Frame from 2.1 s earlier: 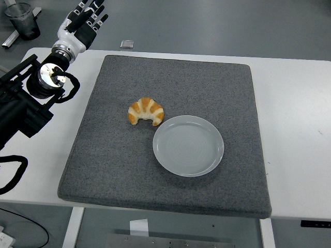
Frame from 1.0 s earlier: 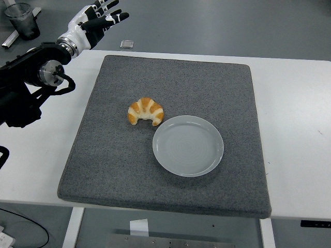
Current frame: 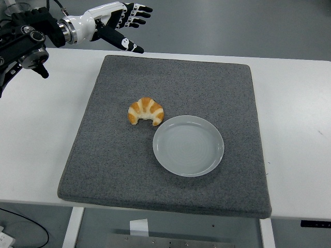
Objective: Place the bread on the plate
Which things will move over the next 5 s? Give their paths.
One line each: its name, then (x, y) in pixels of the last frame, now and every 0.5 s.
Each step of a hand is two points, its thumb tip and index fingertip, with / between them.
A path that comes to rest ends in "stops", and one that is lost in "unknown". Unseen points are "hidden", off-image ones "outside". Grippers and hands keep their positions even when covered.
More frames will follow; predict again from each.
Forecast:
black and white robot hand: (144, 52)/(153, 10) (144, 84)/(167, 45) (139, 103)/(167, 70) (139, 115)/(169, 87) (138, 121)/(169, 94) (141, 124)/(171, 98) (146, 128)/(175, 102) (145, 128)/(174, 103) (146, 129)/(172, 106) (151, 124)/(169, 114) (155, 119)/(167, 114)

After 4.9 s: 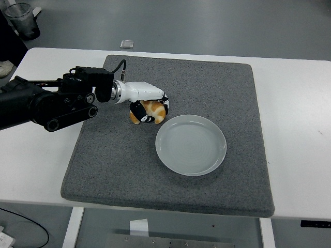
croissant: (147, 110) (148, 104) (151, 79) (153, 47) (171, 45) (200, 65) (206, 100) (195, 126) (187, 136) (182, 144) (179, 145)
black and white robot hand: (155, 119)/(167, 114) (155, 113)/(167, 109) (159, 89)/(170, 85) (162, 57)/(175, 52) (181, 57)/(195, 52) (209, 77)/(225, 73) (213, 113)/(228, 111) (201, 137)/(216, 136) (192, 146)/(206, 146) (187, 153)/(200, 153) (185, 153)/(198, 154)

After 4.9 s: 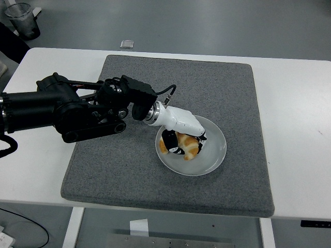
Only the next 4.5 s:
black and white robot hand: (185, 153)/(198, 153) (185, 154)/(197, 154) (184, 154)/(197, 154) (186, 154)/(198, 154) (185, 156)/(220, 141) (194, 139)/(236, 112) (186, 87)/(213, 48) (164, 25)/(169, 1) outside (72, 0)/(75, 0)

